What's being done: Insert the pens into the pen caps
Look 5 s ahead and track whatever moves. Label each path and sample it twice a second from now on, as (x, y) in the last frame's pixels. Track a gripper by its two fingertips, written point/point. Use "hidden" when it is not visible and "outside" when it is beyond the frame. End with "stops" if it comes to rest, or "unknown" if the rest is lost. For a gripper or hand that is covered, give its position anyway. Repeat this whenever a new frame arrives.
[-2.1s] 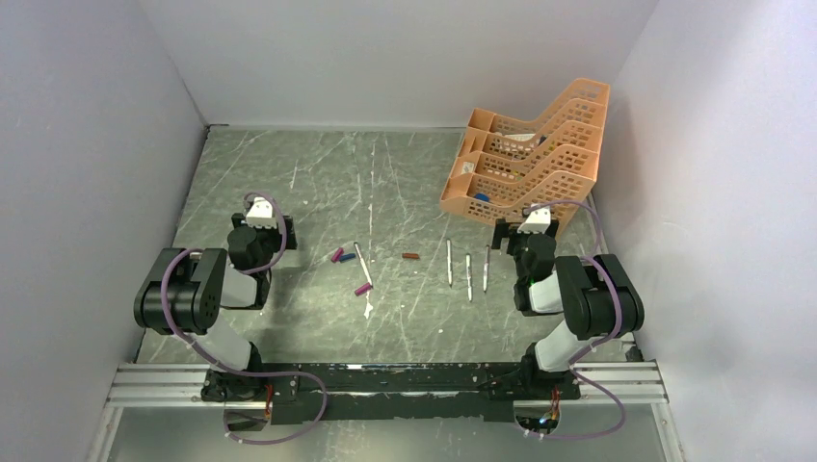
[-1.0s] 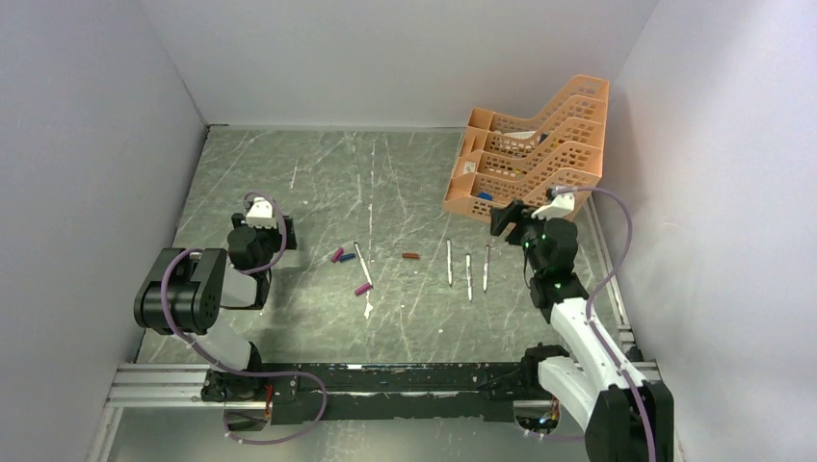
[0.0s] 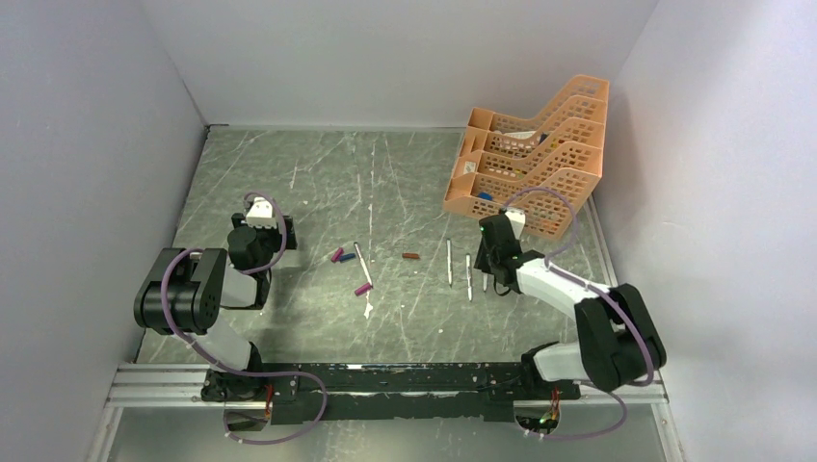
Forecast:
white pen: (486, 269) (481, 262) (467, 251) (441, 244) (426, 251) (423, 254) (418, 242) (415, 221) (422, 227) (430, 229) (441, 228)
robot's left gripper: (259, 221)/(290, 223) (259, 221)/(290, 223) (271, 188)/(304, 189) (374, 207)/(383, 214) (408, 236)/(404, 245) (420, 243)/(420, 243) (416, 227)/(416, 227) (411, 211)/(411, 212) (420, 218)/(420, 219) (438, 234)/(438, 234) (441, 202)/(451, 243)
robot's right gripper: (481, 259)/(493, 262) (486, 263)/(488, 264) (475, 238)/(477, 238) (435, 240)/(437, 239) (421, 251)/(422, 249) (416, 254)/(417, 253) (435, 239)/(456, 232) (443, 230)/(445, 239) (442, 221)/(436, 231) (436, 219)/(433, 223) (437, 218)/(436, 220)

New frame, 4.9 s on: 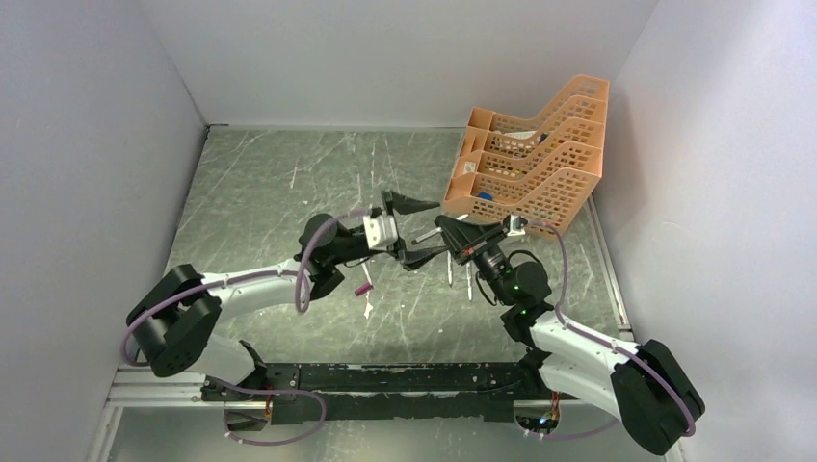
white pen: (440, 228) (441, 225) (434, 229) (430, 237) (428, 246) (408, 239) (367, 219) (355, 219) (354, 224) (351, 225) (344, 223)
robot's left gripper: (440, 205)/(450, 244) (417, 201)/(423, 229) (429, 232)/(424, 249) (438, 251)/(438, 251) (438, 250)/(437, 258) (436, 243)/(436, 243) (370, 208)/(370, 208) (361, 212)/(361, 212) (358, 219)/(358, 219) (356, 219)/(356, 219) (346, 214)/(346, 214)
robot's right gripper: (439, 216)/(438, 217) (440, 210)/(441, 210) (425, 220)/(427, 219) (423, 224)/(430, 219) (430, 218)/(431, 217) (433, 223)/(441, 218) (430, 248)/(432, 247) (417, 268)/(418, 267) (412, 253)/(413, 253) (403, 243)/(416, 243) (394, 243)/(413, 250)

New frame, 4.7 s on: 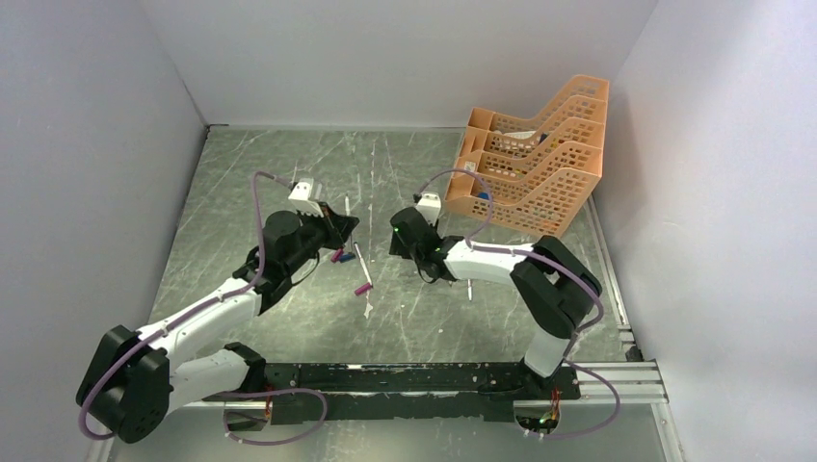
white pen: (350, 225) (338, 221) (352, 229) (365, 237) (379, 246) (395, 258) (402, 258) (405, 253) stops
robot's left gripper: (354, 218)/(354, 218) (341, 213)/(341, 213) (339, 214)/(339, 214) (358, 220)/(358, 220) (391, 244)/(391, 244) (411, 262)/(411, 262) (417, 251)/(417, 251) stops
robot's right gripper: (394, 240)/(413, 243) (398, 240)/(414, 247) (409, 239)/(413, 241) (415, 250)/(419, 251) (412, 207)/(414, 207) (407, 199)/(408, 198) (408, 203)/(410, 202) (408, 209)/(410, 208) stops

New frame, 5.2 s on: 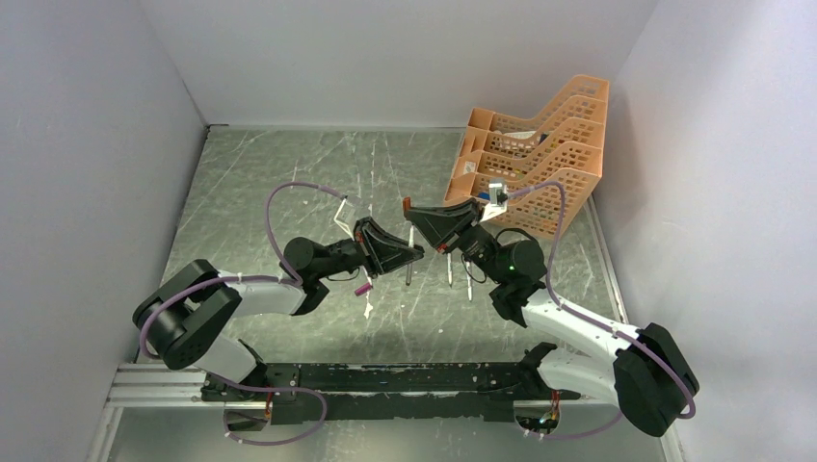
brown pen cap: (406, 205) (407, 205) (407, 206) (407, 210) (407, 213) (407, 213) (411, 214) (420, 217) hidden hidden hidden
robot's left gripper: (423, 252)/(423, 252) (422, 251)/(422, 251) (421, 249)/(421, 249) (420, 248)/(420, 248) (421, 241)/(421, 241) (420, 234)/(420, 234) (417, 231)/(417, 231) (419, 241)/(419, 241) (422, 245)/(422, 245) (429, 241)/(429, 241) (435, 246)/(435, 246)
robot's right gripper: (408, 210)/(409, 208) (408, 210)/(409, 208) (408, 210)/(409, 208) (408, 214)/(410, 212) (408, 217)/(409, 215) (406, 222)/(407, 217) (409, 238)/(415, 219) (409, 222)/(420, 204) (409, 216)/(411, 214) (418, 216)/(421, 214) (423, 223)/(425, 221)

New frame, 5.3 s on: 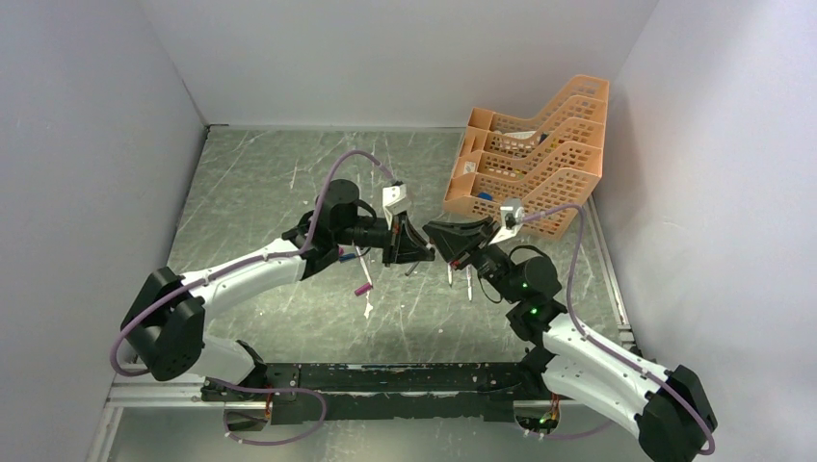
white pen: (426, 251) (408, 238) (399, 211) (414, 214) (423, 219) stops
brown pen cap: hidden (416, 213) (406, 185) hidden (428, 200) stops
white pen: (449, 262) (449, 262) (449, 262) (449, 262) (449, 262) (449, 262) (449, 262) (444, 261) (420, 258) (410, 256) (409, 245)
robot's left gripper: (433, 250)/(433, 250) (420, 234)/(420, 234) (397, 206)/(397, 206) (422, 208)/(422, 208) (424, 215)/(430, 215) (411, 203)/(417, 203) (392, 215)/(398, 216) (389, 219)/(392, 219) (404, 216)/(411, 218) (414, 235)/(415, 236) (415, 236)/(415, 237)
robot's right gripper: (424, 228)/(426, 226) (444, 236)/(452, 231) (447, 243)/(458, 242) (458, 249)/(470, 249) (458, 260)/(473, 261) (449, 252)/(466, 253) (447, 267)/(460, 267) (449, 265)/(451, 265) (420, 259)/(422, 258) (412, 261)/(414, 260) (415, 255)/(434, 247)

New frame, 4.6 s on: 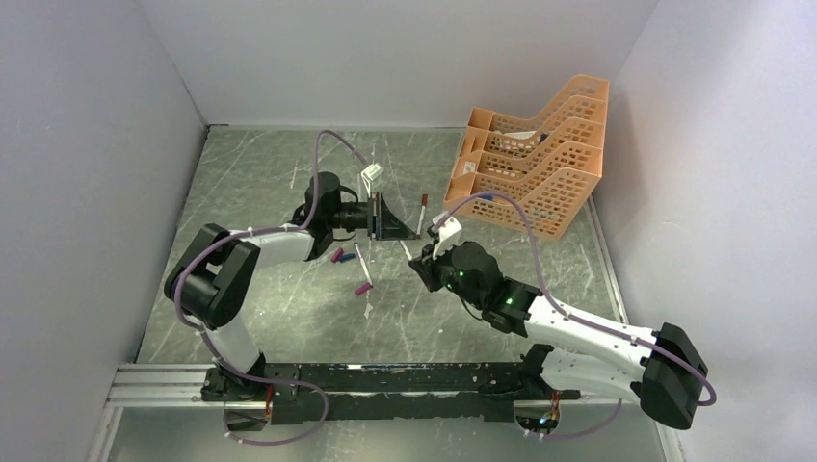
white pen: (410, 255) (409, 241) (423, 235) (421, 237) (424, 239) (430, 241) (438, 235) (448, 222) (443, 241) stops
robot's left gripper: (415, 237)/(415, 237) (414, 231)/(415, 232) (422, 225)/(422, 226) (429, 228)/(429, 230) (434, 240)/(435, 242) (437, 247)/(438, 248) (438, 215)/(452, 257) (430, 211)/(444, 242) (444, 231)/(446, 260) (448, 243)/(446, 265) (446, 253)/(446, 254)
robot's right gripper: (411, 260)/(413, 259) (424, 247)/(451, 243) (451, 239)/(453, 250) (444, 246)/(436, 259) (444, 230)/(434, 239) (439, 228)/(433, 233) (440, 223)/(439, 224) (445, 212)/(447, 211) (438, 234)/(440, 233) (438, 227)/(439, 225) (435, 230)/(437, 224)

